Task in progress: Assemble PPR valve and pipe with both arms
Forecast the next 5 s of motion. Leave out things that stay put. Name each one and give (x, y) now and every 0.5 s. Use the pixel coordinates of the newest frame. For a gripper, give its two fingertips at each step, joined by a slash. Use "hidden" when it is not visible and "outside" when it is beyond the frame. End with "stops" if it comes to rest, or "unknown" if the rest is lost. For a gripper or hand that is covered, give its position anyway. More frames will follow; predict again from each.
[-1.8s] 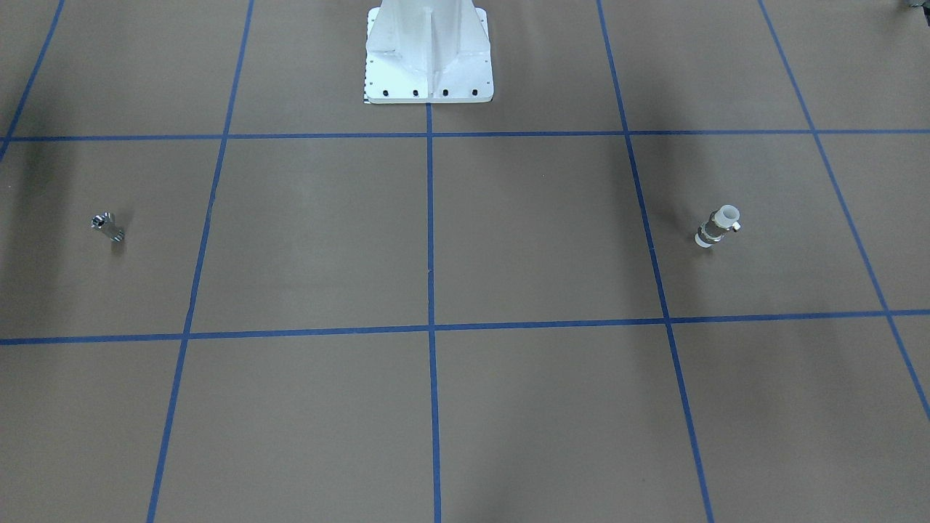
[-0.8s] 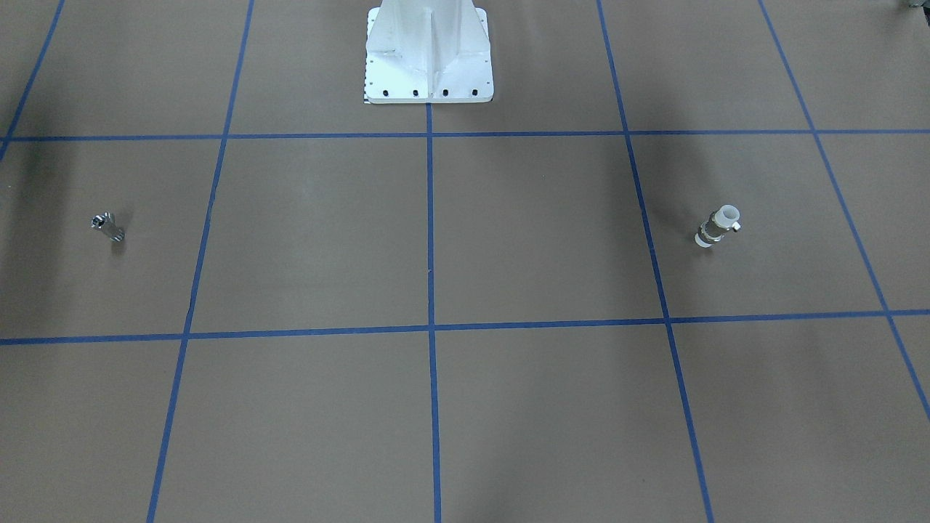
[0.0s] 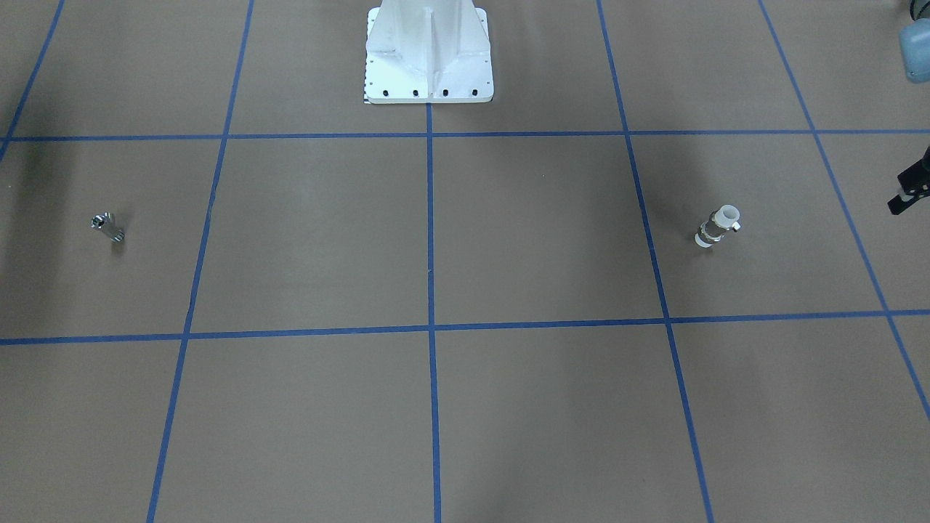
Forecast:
robot's left gripper: outside/(895, 210) (884, 227)/(829, 216) (829, 217)/(776, 206) (802, 219)/(748, 211) (803, 199)/(750, 191) (815, 184)/(762, 176) (820, 177)/(768, 169) (799, 184)/(747, 178) (792, 186)/(740, 180) (792, 181)/(739, 174) (795, 160)/(742, 153)

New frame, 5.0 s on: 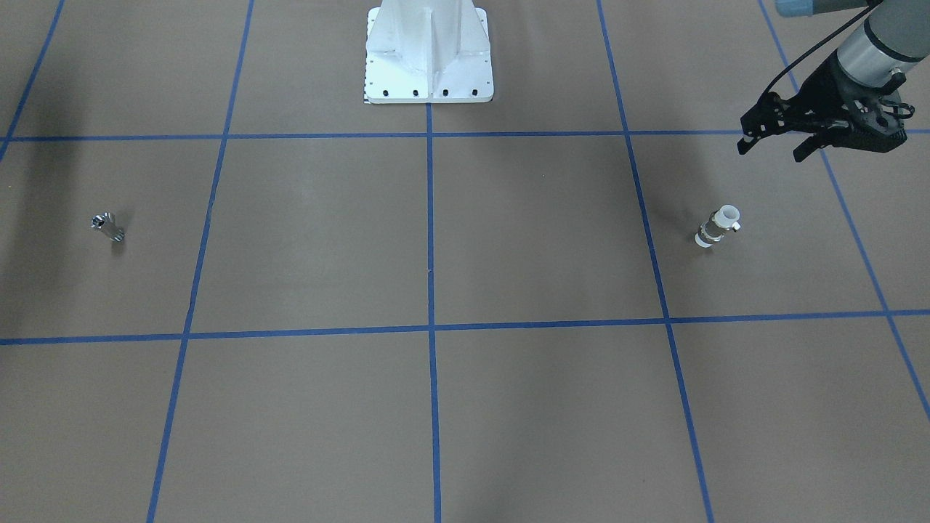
white PPR valve: (718, 227) (718, 227) (718, 227) (718, 227) (718, 227) (718, 227) (718, 227) (717, 227) (702, 225) (652, 221) (601, 216)
robot's left gripper: (794, 159)/(742, 152) (795, 198)/(741, 194) (774, 216)/(721, 212) (752, 224)/(702, 220) (748, 223)/(698, 219) (747, 225)/(698, 221) (743, 224)/(698, 221) (737, 225)/(699, 221) (728, 224)/(704, 222) (718, 212)/(693, 209) (631, 207)/(605, 207)

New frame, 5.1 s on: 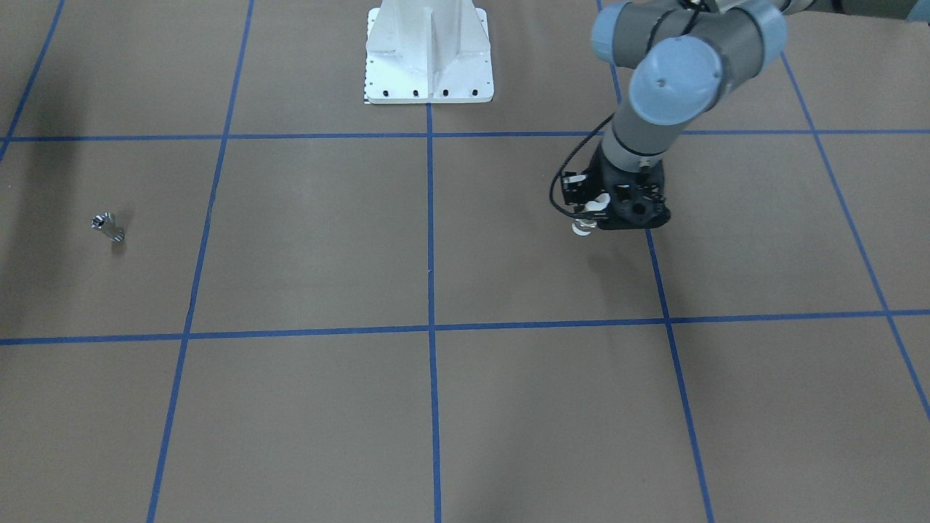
white PPR valve: (591, 215) hidden hidden hidden hidden hidden hidden hidden hidden (429, 244) (429, 244)
robot's left gripper: (605, 208)/(579, 208) (510, 221)/(484, 225) (462, 231)/(437, 236) (448, 239)/(423, 243) (446, 237)/(421, 241) (443, 236)/(418, 240) (444, 235)/(417, 239) (454, 228)/(402, 235) (498, 207)/(442, 209) (615, 187)/(556, 177) (692, 195)/(632, 179)
robot's right gripper: outside outside outside outside outside outside outside outside outside outside (107, 221)/(50, 224)

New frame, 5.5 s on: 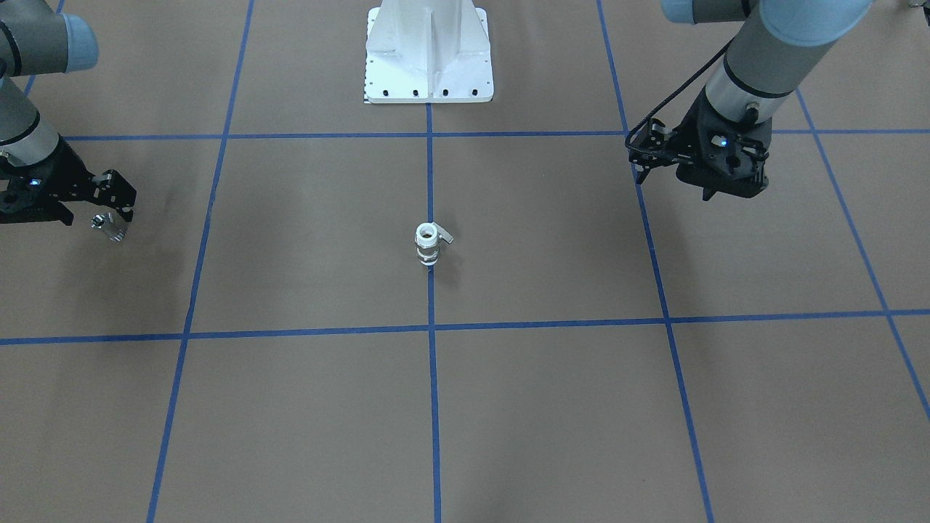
small metal pipe fitting: (108, 227) (108, 227) (108, 227) (108, 227) (108, 227) (108, 226) (127, 220) (193, 213) (243, 208) hidden hidden
robot's left gripper: (702, 195)/(641, 180) (701, 195)/(640, 180) (700, 196)/(639, 180) (699, 196)/(639, 181) (699, 197)/(639, 182) (700, 195)/(639, 179) (738, 197)/(676, 182) (914, 199)/(841, 180) outside outside outside
robot's right gripper: (129, 222)/(73, 224) (125, 226)/(80, 228) (120, 225)/(82, 226) (118, 225)/(84, 226) (116, 225)/(87, 226) (113, 223)/(97, 224) (132, 218)/(116, 219) (181, 217)/(164, 217) (281, 201)/(264, 199) (381, 201)/(363, 197) (431, 220)/(414, 214)

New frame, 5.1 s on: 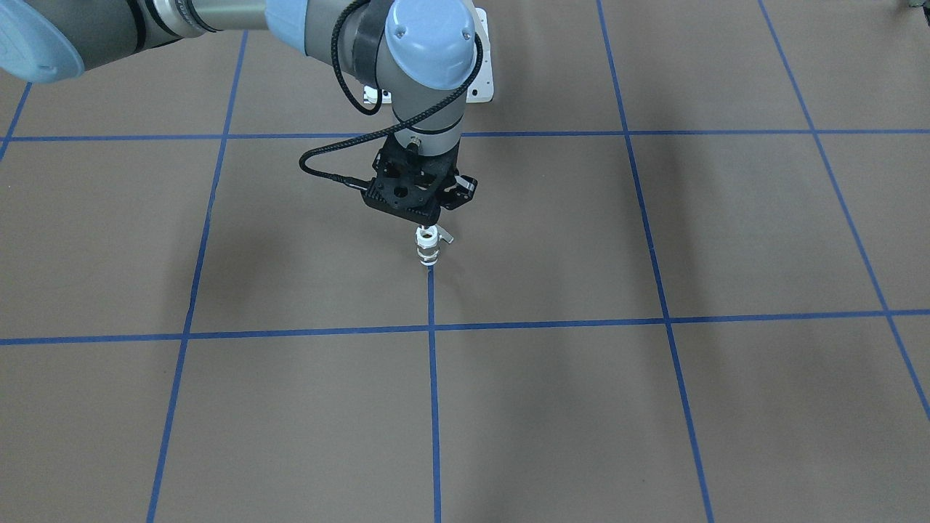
robot's right gripper: (433, 221)/(416, 215) (434, 221)/(417, 215) (437, 226)/(420, 221) (435, 229)/(419, 224) (437, 227)/(420, 222) (435, 227)/(419, 222) (434, 229)/(418, 223) (440, 231)/(409, 221) (449, 235)/(390, 219) (346, 270)/(276, 257) (131, 275)/(52, 276)

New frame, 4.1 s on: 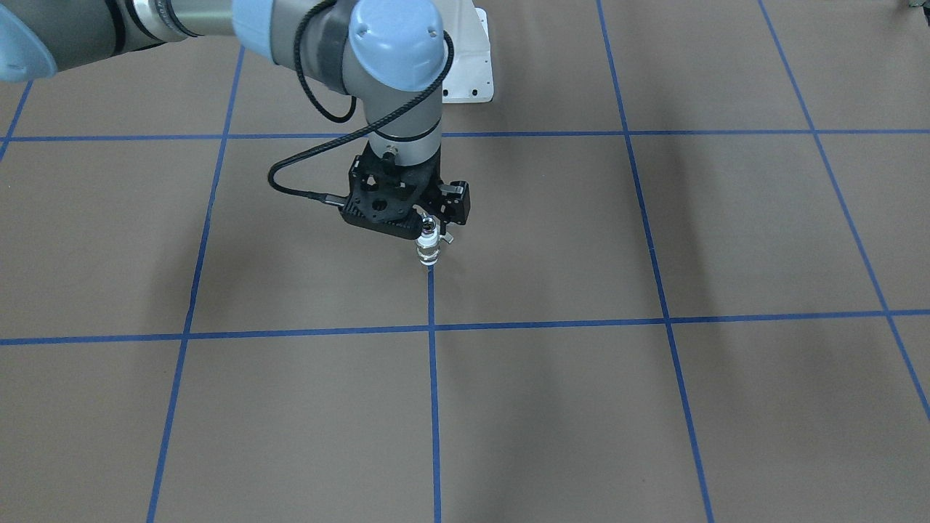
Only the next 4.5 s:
robot's right gripper: (437, 242)/(375, 225) (293, 276)/(220, 267) (75, 268)/outside outside outside outside outside outside stops

